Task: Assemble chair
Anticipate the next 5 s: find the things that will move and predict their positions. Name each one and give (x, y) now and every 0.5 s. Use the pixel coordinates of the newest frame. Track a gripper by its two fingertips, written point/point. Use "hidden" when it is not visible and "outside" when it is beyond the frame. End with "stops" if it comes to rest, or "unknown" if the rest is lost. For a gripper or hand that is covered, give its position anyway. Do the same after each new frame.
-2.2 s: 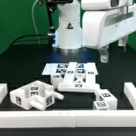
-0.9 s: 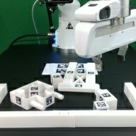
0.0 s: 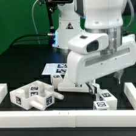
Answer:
white chair leg: (106, 99) (106, 99) (105, 92) (93, 68) (81, 63) (61, 64) (53, 65) (36, 67) (30, 75) stops
gripper: (96, 95)/(114, 87) (95, 101)/(112, 94) (99, 98)/(108, 94) (79, 63)/(88, 60) (78, 65)/(87, 62) (53, 64)/(62, 62) (50, 64)/(59, 62) (30, 67)/(39, 65) (27, 74)/(36, 72) (24, 65)/(43, 60) (46, 58)/(68, 54)

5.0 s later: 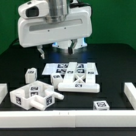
white cube chair nut: (101, 108) (101, 108) (101, 108) (101, 108) (101, 108) (101, 108) (101, 108) (95, 99) (85, 85) (74, 75) (64, 69)
gripper: (46, 58)/(68, 54) (47, 59)/(68, 55) (71, 68)/(94, 64) (76, 71)/(100, 67) (92, 88)/(118, 84) (91, 99)/(117, 95) (92, 113)/(117, 109) (98, 110)/(109, 108) (72, 81)/(83, 80) (72, 81)/(83, 80) (54, 67)/(64, 67)

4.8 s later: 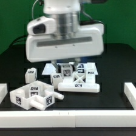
white cube chair nut: (67, 70) (59, 66) (37, 62) (27, 64) (13, 69) (13, 76) (14, 77) stops
gripper: (61, 73)/(71, 72) (55, 68)/(64, 67) (31, 63)/(40, 62) (28, 64)/(37, 63) (8, 72)/(16, 71) (7, 78)/(16, 76) (2, 74)/(21, 70) (18, 65)/(40, 61) (19, 66)/(41, 62) (25, 76)/(47, 72) (23, 77)/(46, 74)

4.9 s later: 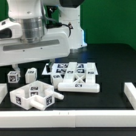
white cube chair nut: (35, 93) (35, 93) (35, 93) (34, 93) (34, 93) (35, 90) (36, 80) (40, 65) (43, 65) (44, 66) (44, 69)
white chair seat: (34, 96) (34, 96) (34, 96) (36, 96) (38, 96) stops
gripper: (22, 76)/(46, 73) (20, 81)/(45, 79) (23, 86)/(47, 84) (22, 90)/(46, 88) (26, 90)/(41, 88) (29, 89)/(39, 89) (30, 75)/(40, 74) (34, 62)/(44, 60) (37, 62)/(46, 61) (39, 63)/(48, 62) (40, 66)/(48, 66)

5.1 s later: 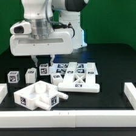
white cube chair nut: (44, 69) (45, 71) (45, 72) (45, 74) (45, 74) (45, 74) (45, 74) (45, 74) hidden hidden hidden
gripper: (40, 66)/(48, 66) (40, 69)/(48, 69) (41, 70)/(50, 70) (34, 66)/(54, 64) (37, 66)/(58, 65) (37, 70)/(60, 69) (39, 70)/(63, 70) (36, 88)/(60, 91) (34, 93)/(58, 96) (42, 98)/(64, 102) (47, 99)/(59, 102)

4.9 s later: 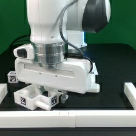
white chair seat: (39, 96) (35, 96) (46, 89) (53, 87) (65, 88) (80, 89) (88, 90) (106, 92) (109, 93) (109, 97) (110, 101)
gripper: (47, 99)/(59, 102) (53, 100)/(53, 101) (60, 94)/(60, 94) (70, 90)/(71, 90) (88, 87)/(89, 87) (89, 87)/(90, 87) (98, 86)/(99, 86) (107, 87)/(107, 86) (102, 87)/(102, 87) (104, 88)/(104, 88) (104, 93)/(104, 93)

